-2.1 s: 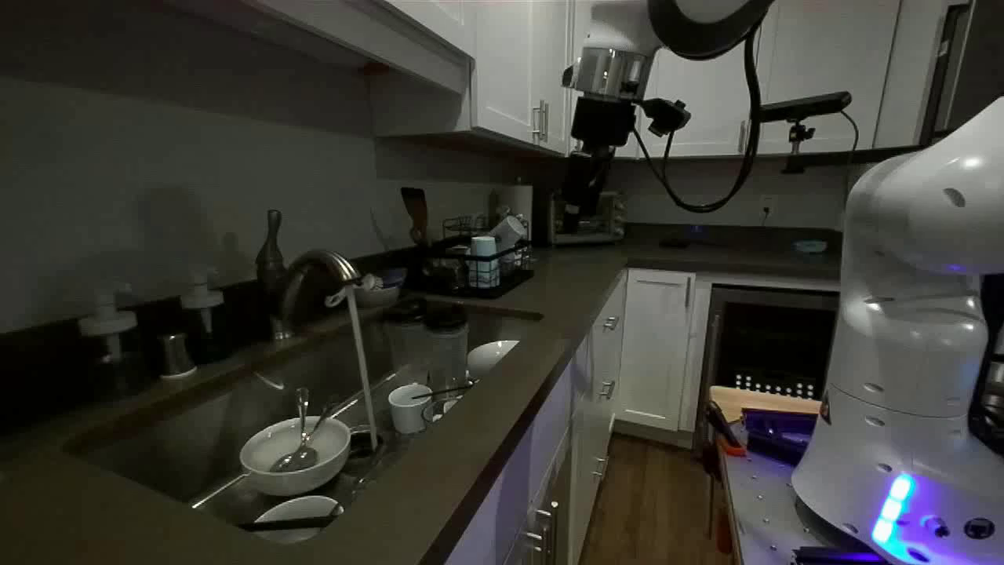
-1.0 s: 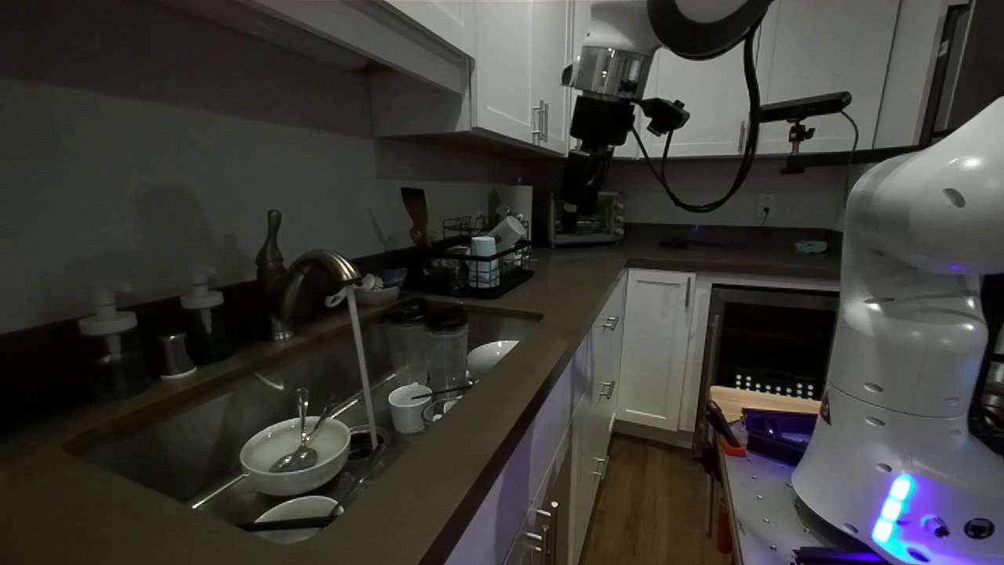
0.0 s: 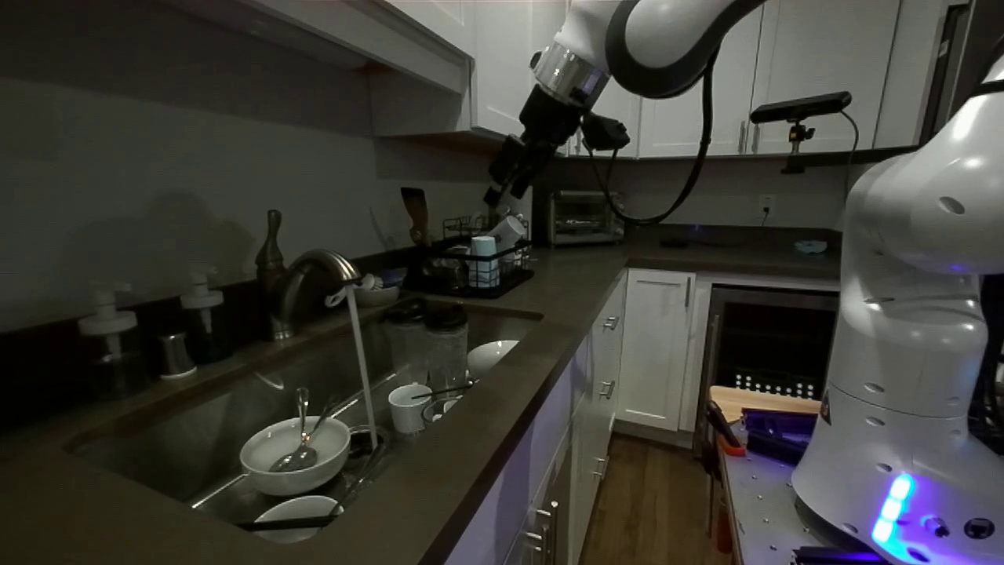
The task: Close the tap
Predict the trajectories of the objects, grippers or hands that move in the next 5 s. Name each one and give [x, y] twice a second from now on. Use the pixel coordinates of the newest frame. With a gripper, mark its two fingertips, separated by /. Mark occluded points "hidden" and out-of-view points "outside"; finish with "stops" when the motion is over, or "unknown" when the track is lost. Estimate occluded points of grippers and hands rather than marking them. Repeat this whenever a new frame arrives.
gripper: [515, 197]/[490, 204] [462, 189]/[432, 192] [423, 182]/[390, 184] [422, 185]/[389, 187] [408, 177]/[375, 176] [386, 181]/[358, 179] [357, 175]/[341, 174] [337, 175]/[324, 174] [346, 171]/[320, 169] [334, 160]/[298, 155] [296, 161]/[279, 158]

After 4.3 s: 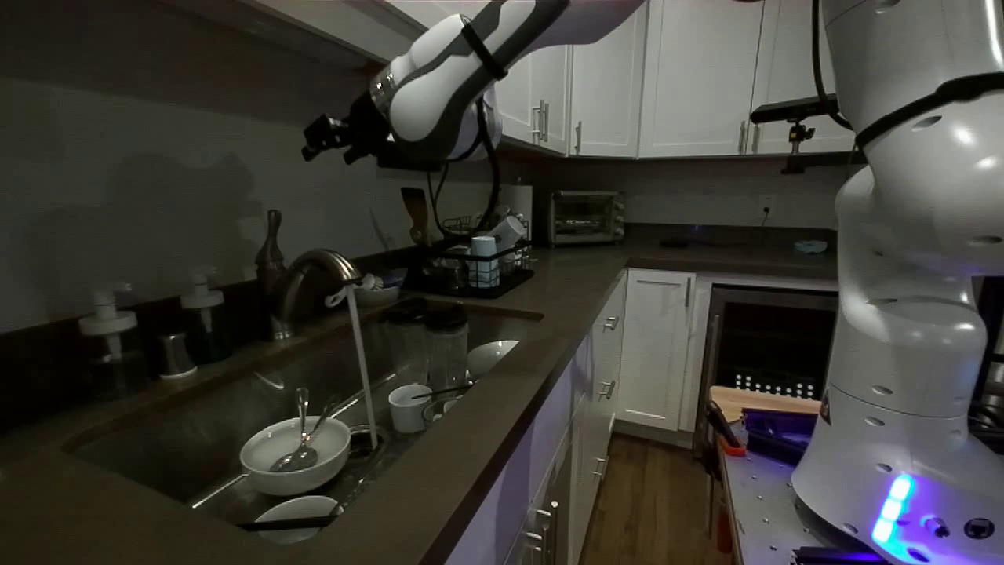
gripper: [344, 161]/[306, 156] [309, 164]/[285, 161] [274, 161]/[272, 161] [263, 187]/[260, 187] [266, 174]/[264, 174] [260, 182]/[258, 182] [260, 194]/[258, 194] [265, 207]/[263, 207] stops

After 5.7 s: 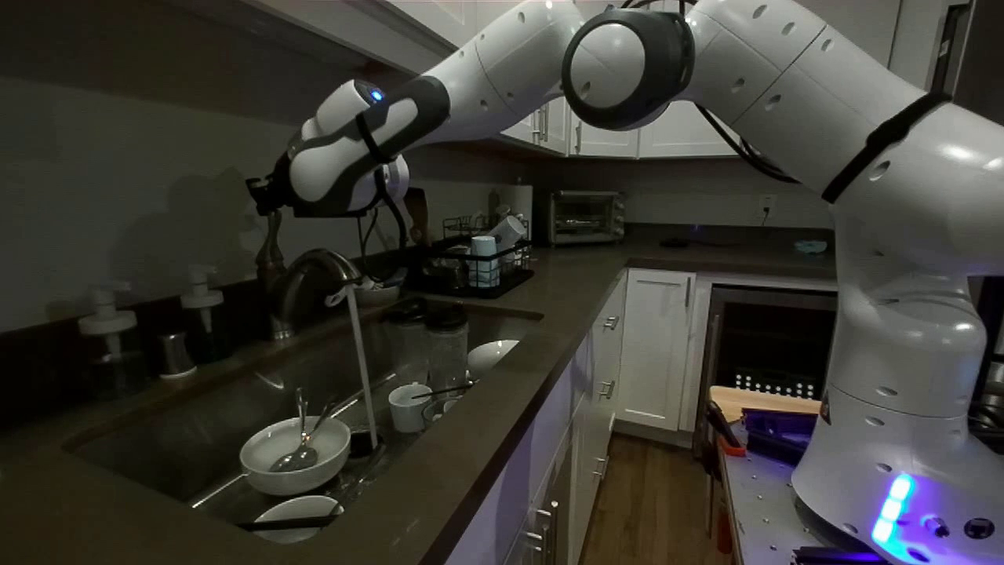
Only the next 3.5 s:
gripper: [263, 212]/[261, 212] [265, 213]/[264, 213] [278, 216]/[276, 216] [289, 220]/[287, 220] [297, 182]/[295, 182] [299, 142]/[297, 142] [320, 144]/[318, 144] [360, 163]/[358, 163]

